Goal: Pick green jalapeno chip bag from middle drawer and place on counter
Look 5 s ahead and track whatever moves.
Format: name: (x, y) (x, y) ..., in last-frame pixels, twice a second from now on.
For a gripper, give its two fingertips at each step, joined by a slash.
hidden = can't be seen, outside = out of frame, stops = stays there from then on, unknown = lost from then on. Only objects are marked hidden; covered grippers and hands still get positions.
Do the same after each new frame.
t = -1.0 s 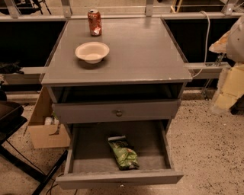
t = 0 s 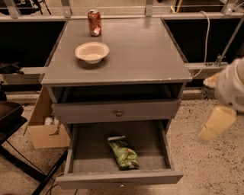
green jalapeno chip bag: (124, 153) (124, 153) (124, 153) (124, 153) (124, 153) (124, 153) (124, 153) (124, 153) (123, 154) (129, 154) (134, 153)
robot gripper: (200, 140)/(204, 82) (186, 159)/(196, 106) (172, 179)/(188, 131) (167, 177)/(181, 131) (149, 170)/(161, 132) (132, 168)/(144, 135) (119, 164)/(132, 135) (117, 162)/(128, 138) (117, 158)/(125, 144) (124, 156)/(130, 144) (130, 153)/(134, 144)

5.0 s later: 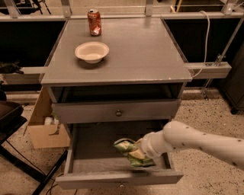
green jalapeno chip bag: (134, 153) (152, 128) (170, 100) (173, 71) (160, 43) (141, 37) (129, 43) (129, 43) (125, 53) stops
robot gripper: (130, 153)/(134, 144) (146, 127)/(151, 117) (164, 99)/(169, 88) (165, 70)/(171, 59) (154, 42)/(161, 30) (136, 36)/(142, 26) (125, 43)/(131, 35) (125, 43)/(131, 35) (121, 46)/(129, 35) (136, 47)/(150, 21) (150, 48)/(171, 7)

